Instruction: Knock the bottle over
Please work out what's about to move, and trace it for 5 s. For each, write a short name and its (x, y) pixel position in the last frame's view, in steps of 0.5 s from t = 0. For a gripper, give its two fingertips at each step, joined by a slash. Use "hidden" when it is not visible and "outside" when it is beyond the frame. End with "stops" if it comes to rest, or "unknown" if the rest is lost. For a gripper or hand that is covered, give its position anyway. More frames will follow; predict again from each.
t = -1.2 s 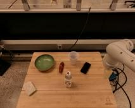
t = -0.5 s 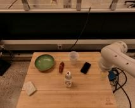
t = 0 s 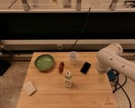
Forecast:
clear plastic bottle with white cap: (68, 80) (68, 80) (68, 80) (68, 80) (68, 80) (68, 80) (67, 80) (64, 81) (62, 81) (61, 81) (60, 82)
robot's right gripper: (100, 82)/(96, 66) (97, 83)/(92, 67) (95, 84)/(89, 69) (90, 79)/(89, 74) (86, 78)/(85, 77) (81, 78)/(80, 77) (74, 77)/(73, 76) (70, 77)/(69, 76) (66, 76)/(65, 76) (63, 75)/(63, 74) (62, 75)/(62, 74)

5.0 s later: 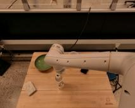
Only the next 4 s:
clear plastic bottle with white cap: (60, 82) (59, 82) (59, 82) (58, 82) (58, 82) (57, 83) (52, 87) (47, 93) (49, 94)
robot's right gripper: (62, 75)/(62, 74) (62, 75)/(61, 74) (61, 74)/(60, 74) (60, 74)/(59, 73) (59, 74)/(59, 74) (59, 77)/(59, 76) (57, 80)/(56, 79) (53, 83)/(53, 82) (56, 82)/(55, 82)

